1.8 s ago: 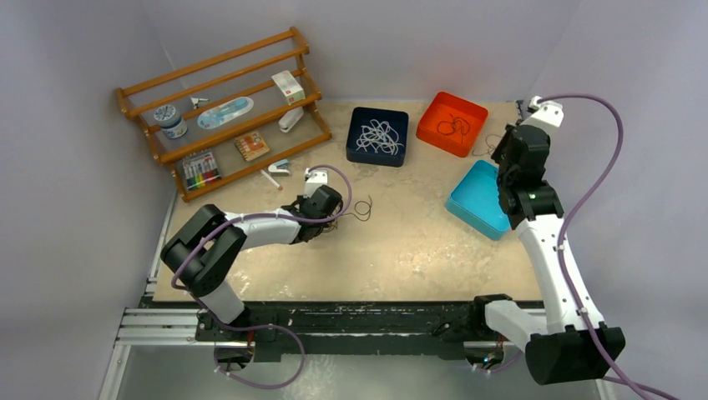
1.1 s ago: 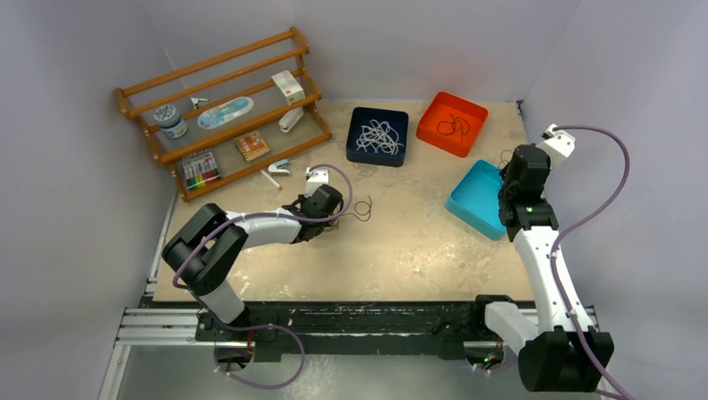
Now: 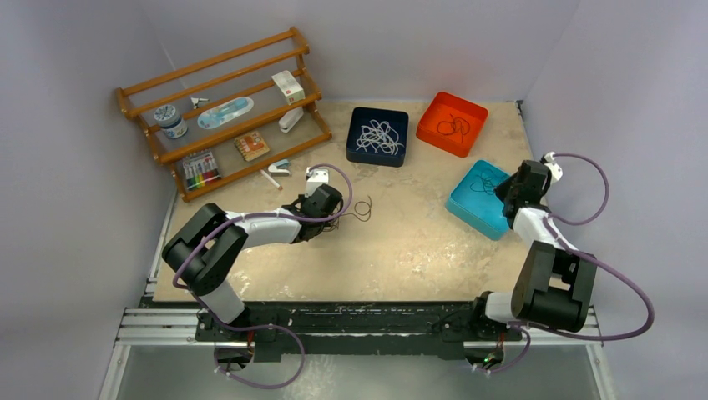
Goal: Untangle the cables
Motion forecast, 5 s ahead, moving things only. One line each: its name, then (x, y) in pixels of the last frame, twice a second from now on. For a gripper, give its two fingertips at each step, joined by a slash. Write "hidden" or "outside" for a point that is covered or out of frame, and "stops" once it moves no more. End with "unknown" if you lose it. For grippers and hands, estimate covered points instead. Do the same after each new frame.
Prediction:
thin black cable: (487, 186) (493, 194) stops
thin brown cable: (332, 222) (332, 222) (332, 222) (338, 223) (344, 224) (346, 224) (346, 224) (346, 224) (350, 215) (358, 197) (381, 181)
thin brown cable: (354, 212) (354, 212) (354, 212) (358, 217) (361, 222) (363, 224) (363, 224) (363, 224) (361, 220) stops
robot's left gripper: (316, 215)/(317, 215) (316, 215)/(318, 215) (316, 215)/(318, 215) (323, 215)/(325, 215) (334, 219)/(335, 219) (334, 219)/(335, 219) (334, 219)/(335, 219) (333, 219)/(335, 219) (331, 216)/(336, 216) stops
robot's right gripper: (502, 187)/(502, 188) (504, 177)/(512, 185) (500, 163)/(514, 173) (424, 161)/(439, 161) (372, 201)/(384, 196) (351, 216)/(362, 213) (350, 213)/(354, 212) (347, 217)/(351, 216) (350, 202)/(350, 202) (362, 171)/(362, 171) (394, 140)/(394, 140)

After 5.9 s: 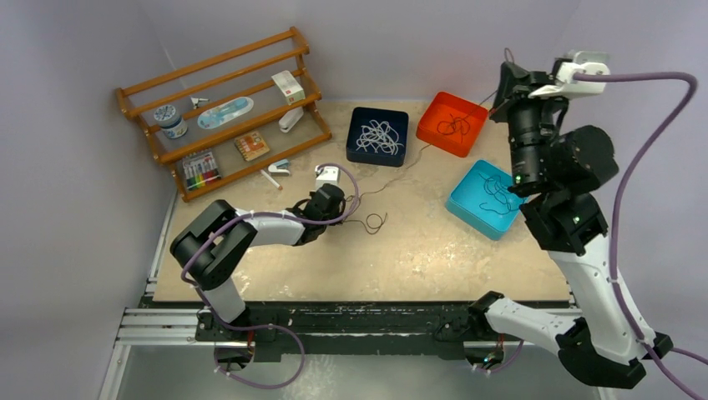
thin brown cable: (423, 152) (478, 141) (466, 156) (419, 140) (405, 149) (432, 105) (456, 66) (454, 81) (452, 97) (454, 110) (455, 118)
robot's left gripper: (332, 210)/(335, 211) (331, 209)/(337, 210) (316, 194)/(333, 195) (318, 180)/(336, 181) (319, 158)/(340, 160) (307, 168)/(328, 170) (307, 172)/(328, 174) (307, 174)/(328, 177) (307, 177)/(327, 179) stops
robot's right gripper: (509, 60)/(509, 60) (564, 49)/(564, 49) (501, 67)/(501, 67) (444, 79)/(444, 79) (433, 79)/(433, 79) (465, 32)/(465, 32) outside (479, 19)/(479, 19) (461, 70)/(461, 70) (472, 86)/(472, 86) (474, 98)/(474, 98)

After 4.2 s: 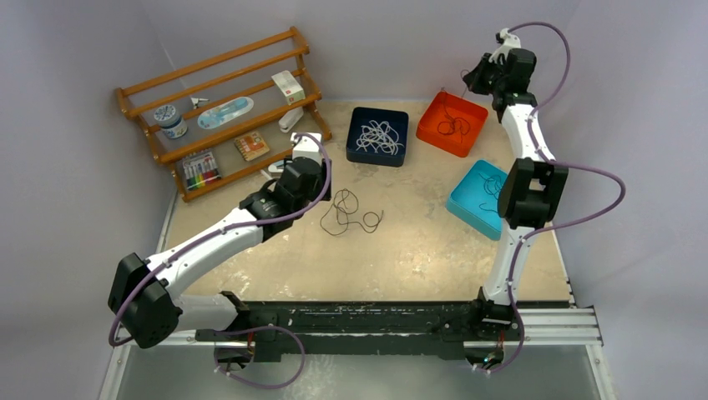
thin brown cable: (451, 104) (456, 116) stops
robot's right gripper: (465, 78)/(465, 78) (474, 89)/(474, 89) (472, 111)/(472, 111) (467, 108)/(467, 108) (460, 122)/(463, 122) (466, 91)/(473, 91) (443, 98)/(451, 98) (437, 106)/(445, 106) (434, 110)/(439, 110) (438, 111)/(438, 111) (444, 119)/(444, 119)

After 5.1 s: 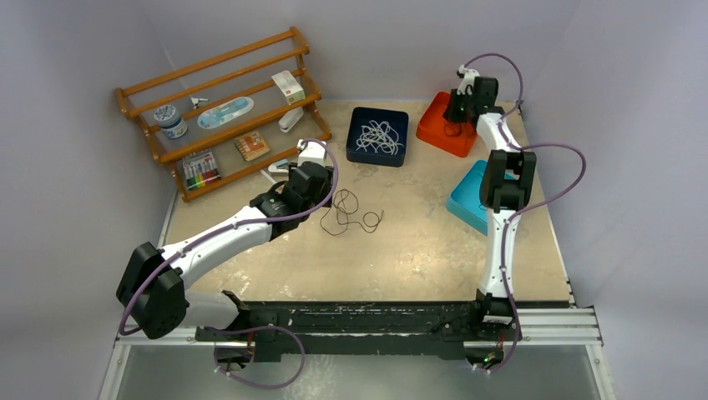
robot's left gripper: (309, 187)/(327, 189) (310, 188)/(329, 190) (322, 192)/(340, 195) (335, 195)/(350, 197) (343, 193)/(346, 193) (344, 184)/(346, 184) (349, 166)/(351, 167) (351, 160)/(352, 161) (351, 160)/(353, 161) (351, 160)/(353, 160) (337, 159)/(354, 163)
robot's right gripper: (444, 116)/(446, 115) (450, 91)/(460, 91) (403, 132)/(413, 131) (399, 175)/(409, 174) (399, 184)/(409, 183) (393, 189)/(408, 187) (369, 181)/(382, 174) (363, 183)/(376, 171) (356, 195)/(369, 171) (347, 188)/(353, 175) (354, 172)/(354, 172)

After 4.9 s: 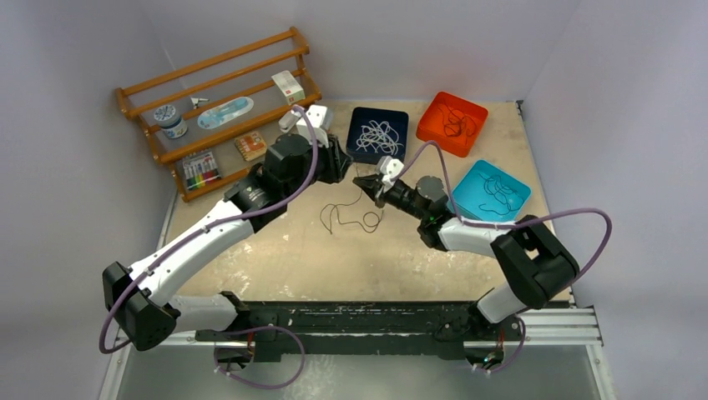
thin brown cable: (351, 209) (354, 209) (355, 206) (355, 205) (356, 203) (360, 181) (357, 156) (362, 193) (365, 214) stops
robot's left gripper: (343, 157)/(352, 159) (327, 176)/(347, 180) (330, 192)/(347, 195) (329, 199)/(344, 201) (333, 204)/(335, 205) (338, 149)/(340, 149) (370, 129)/(371, 129) (357, 165)/(358, 165) (332, 212)/(333, 212) stops
robot's right gripper: (353, 178)/(353, 178) (358, 162)/(358, 162) (360, 156)/(360, 156) (359, 159)/(359, 159) (361, 154)/(361, 154) (373, 140)/(373, 140) (388, 155)/(389, 155) (387, 175)/(390, 174) (370, 211)/(375, 208) (365, 206)/(379, 196) (359, 223)/(372, 210)

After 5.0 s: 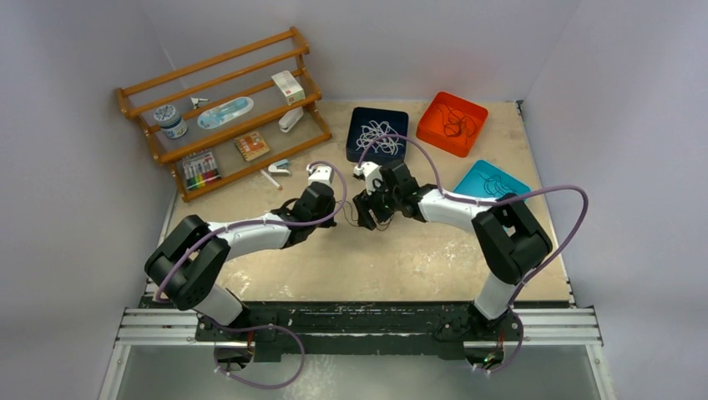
thin brown cable: (366, 214) (366, 215) (369, 203) (395, 167) (424, 134) (453, 124) (456, 120) (453, 121) stops
robot's left gripper: (331, 213)/(332, 213) (331, 213)/(332, 213) (329, 202)/(339, 203) (321, 184)/(338, 185) (314, 190)/(333, 191) (313, 194)/(332, 196) stops
robot's right gripper: (359, 223)/(372, 210) (360, 222)/(365, 216) (362, 199)/(362, 199) (391, 153)/(391, 153) (427, 127)/(427, 127) (456, 111)/(456, 111) (463, 105)/(463, 105) (457, 105)/(457, 105) (445, 110)/(445, 110) (445, 125)/(445, 125) (446, 127)/(447, 127)

